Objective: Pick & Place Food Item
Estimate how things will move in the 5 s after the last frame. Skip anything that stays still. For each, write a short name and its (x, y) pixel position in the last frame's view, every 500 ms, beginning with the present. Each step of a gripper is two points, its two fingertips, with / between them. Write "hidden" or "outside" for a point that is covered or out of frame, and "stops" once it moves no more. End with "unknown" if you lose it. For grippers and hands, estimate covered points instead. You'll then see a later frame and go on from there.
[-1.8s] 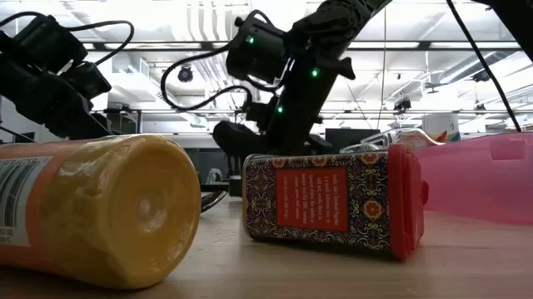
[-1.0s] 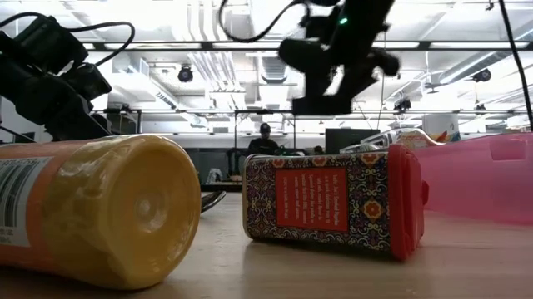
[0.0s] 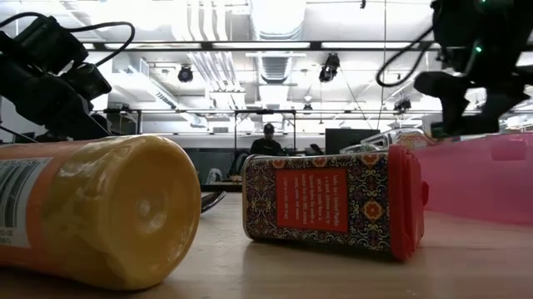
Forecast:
small dark green container: (465, 126) (475, 133) (477, 139) hidden hidden hidden hidden hidden hidden hidden hidden
robot's right gripper: (449, 133)/(478, 131) (461, 141)/(491, 133) (460, 151)/(489, 143) (460, 165)/(486, 155) (459, 174)/(485, 162) (451, 179)/(477, 169) (455, 188)/(484, 177) (449, 183)/(484, 172) (432, 149)/(467, 149) (376, 89)/(399, 107) (321, 85)/(342, 108)

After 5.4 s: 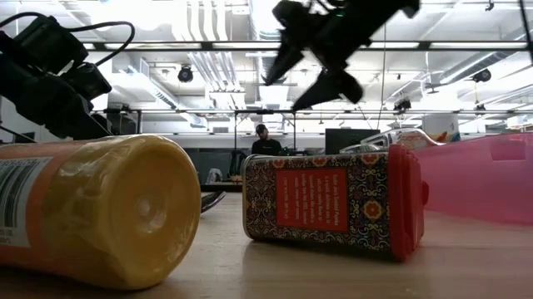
spice jar with black lid: hidden hidden hidden hidden (205, 189) (208, 188) (211, 188) (231, 153) (266, 112) (305, 83) (351, 53)
robot's right gripper: (262, 87)/(289, 109) (195, 128)/(231, 144) (164, 150)/(205, 163) (156, 174)/(198, 182) (172, 197)/(213, 200) (186, 200)/(208, 201) (189, 201)/(208, 202) (211, 170)/(229, 170) (251, 123)/(268, 122) (282, 103)/(298, 101) (330, 66)/(344, 65)

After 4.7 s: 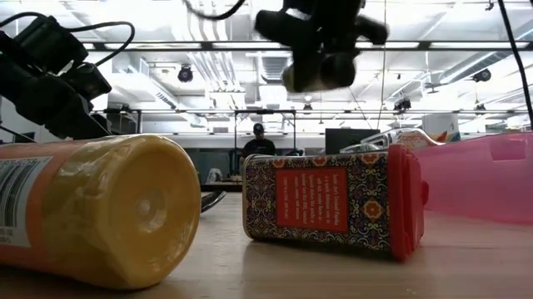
spice jar with black lid: (319, 73) (373, 40) (438, 74) (452, 120) (447, 149) hidden hidden hidden hidden hidden hidden
robot's right gripper: (300, 89)/(316, 87) (354, 57)/(368, 56) (424, 91)/(441, 91) (435, 136)/(452, 134) (430, 163)/(446, 161) (429, 175)/(446, 174) (422, 176)/(456, 175) (416, 172)/(450, 171) (390, 146)/(421, 148) (349, 105)/(372, 115) (340, 46)/(349, 76)

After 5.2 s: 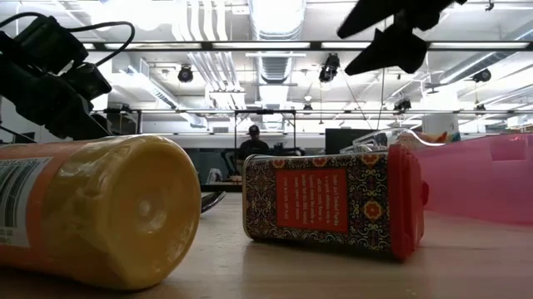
robot's right gripper: (338, 36)/(345, 72) (304, 24)/(321, 64) (290, 44)/(322, 76) (273, 78)/(320, 113) (277, 107)/(323, 133) (299, 166)/(338, 172) (296, 189)/(337, 190) (297, 189)/(338, 190) (300, 189)/(337, 190) stops

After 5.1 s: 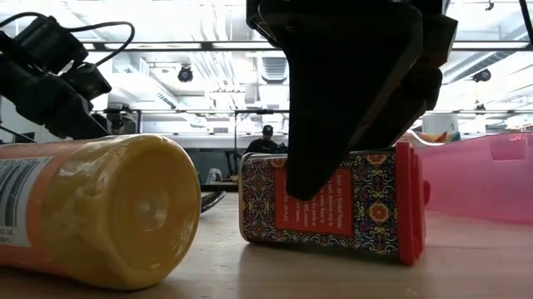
patterned paprika tin with red lid: (336, 202) (337, 202) (337, 120) (350, 55) (385, 39) (420, 60) (438, 96) (452, 129) hidden hidden hidden
robot's right gripper: (304, 189)/(339, 189) (305, 189)/(341, 189) (301, 121)/(338, 130) (325, 48)/(354, 56) (369, 37)/(394, 42) (401, 58)/(427, 60) (421, 94)/(453, 93) (437, 137)/(468, 129) (444, 161)/(475, 153) (444, 167)/(476, 160) (440, 168)/(479, 161)

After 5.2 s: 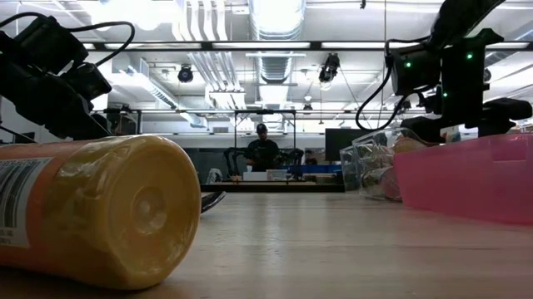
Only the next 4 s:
robot's right gripper: (440, 169)/(481, 160) (440, 165)/(481, 157) (416, 131)/(454, 131) (352, 75)/(378, 97) (298, 50)/(320, 86) (212, 19)/(249, 68) outside/(196, 29) outside/(122, 66) outside/(115, 153)

